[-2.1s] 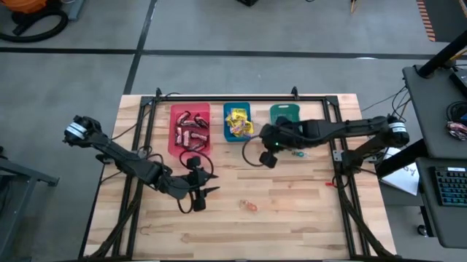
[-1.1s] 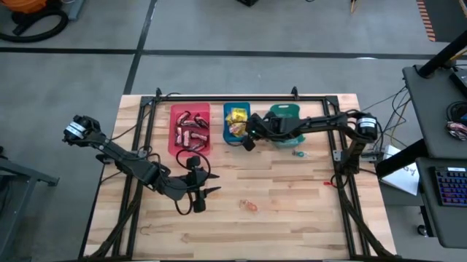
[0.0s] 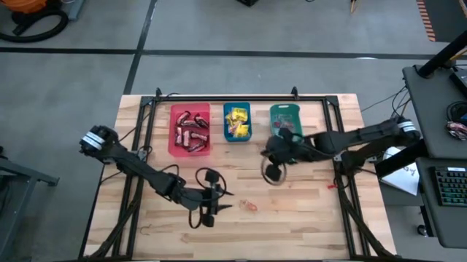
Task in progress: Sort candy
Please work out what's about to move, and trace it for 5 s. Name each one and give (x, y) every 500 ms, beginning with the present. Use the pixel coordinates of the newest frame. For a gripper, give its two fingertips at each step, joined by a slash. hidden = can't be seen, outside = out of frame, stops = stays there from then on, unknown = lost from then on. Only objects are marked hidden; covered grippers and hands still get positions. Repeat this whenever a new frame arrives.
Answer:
orange wrapped candy: (250, 206) (250, 206) (251, 207) (253, 205) (257, 202) (259, 201) (261, 201) (263, 195) (263, 194) (263, 194) hidden
robot's left gripper: (233, 195)/(232, 204) (246, 198)/(244, 209) (251, 200)/(248, 212) (250, 203)/(249, 209) (252, 202)/(252, 205) (256, 203)/(255, 207) (257, 204)/(257, 205) (258, 199)/(258, 199) (258, 198)/(258, 198) stops
robot's right gripper: (261, 153)/(261, 153) (271, 176)/(271, 176) (272, 180)/(272, 180) (273, 180)/(273, 180) (275, 181)/(275, 181) (275, 182)/(275, 182) (275, 182)/(275, 182) (273, 193)/(273, 193) (268, 197)/(267, 192) (261, 198)/(261, 188) (262, 194)/(262, 194)

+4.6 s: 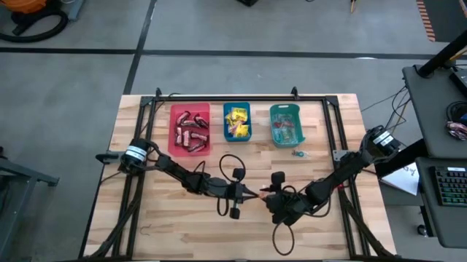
orange wrapped candy: (263, 194) hidden hidden hidden hidden hidden (285, 122) stops
teal wrapped candy: (300, 154) (300, 154) (300, 154) (300, 154) (300, 154) (300, 154) hidden (300, 154) (300, 154) (297, 157) (292, 168)
robot's left gripper: (258, 196)/(258, 196) (258, 193)/(258, 197) (246, 181)/(246, 190) (235, 177)/(235, 185) stops
robot's right gripper: (261, 197)/(261, 190) (262, 192)/(262, 192) (271, 146)/(271, 146) (283, 114)/(283, 114) (286, 114)/(289, 110) (285, 138)/(288, 135) (299, 169)/(302, 165) (307, 160)/(308, 159) (304, 153)/(304, 153) (303, 154)/(303, 154) (290, 173)/(290, 173)

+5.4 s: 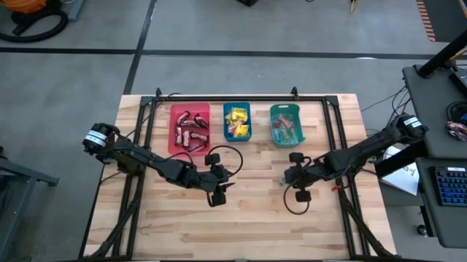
teal wrapped candy: (285, 180) hidden hidden hidden hidden hidden hidden hidden (286, 135) stops
robot's left gripper: (233, 174)/(234, 182) (234, 174)/(235, 182) (234, 175)/(235, 183) (236, 177)/(237, 184) (234, 183)/(234, 192) (223, 180)/(224, 189) (219, 179)/(219, 188) (203, 175)/(203, 184) (188, 159)/(189, 168) (181, 150)/(182, 157) (183, 151)/(183, 159)
robot's right gripper: (286, 183)/(286, 180) (288, 185)/(285, 176) (286, 182)/(285, 176) (283, 181)/(283, 181) (270, 163)/(270, 163) (286, 127)/(286, 127) (288, 129)/(291, 125) (274, 137)/(276, 132) (280, 154)/(280, 150) (288, 154)/(288, 150) (293, 156)/(293, 153)

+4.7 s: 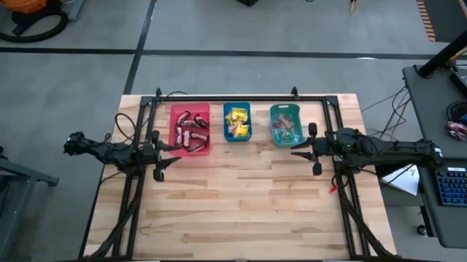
robot's left gripper: (181, 149)/(181, 157) (182, 146)/(183, 153) (177, 135)/(181, 141) stops

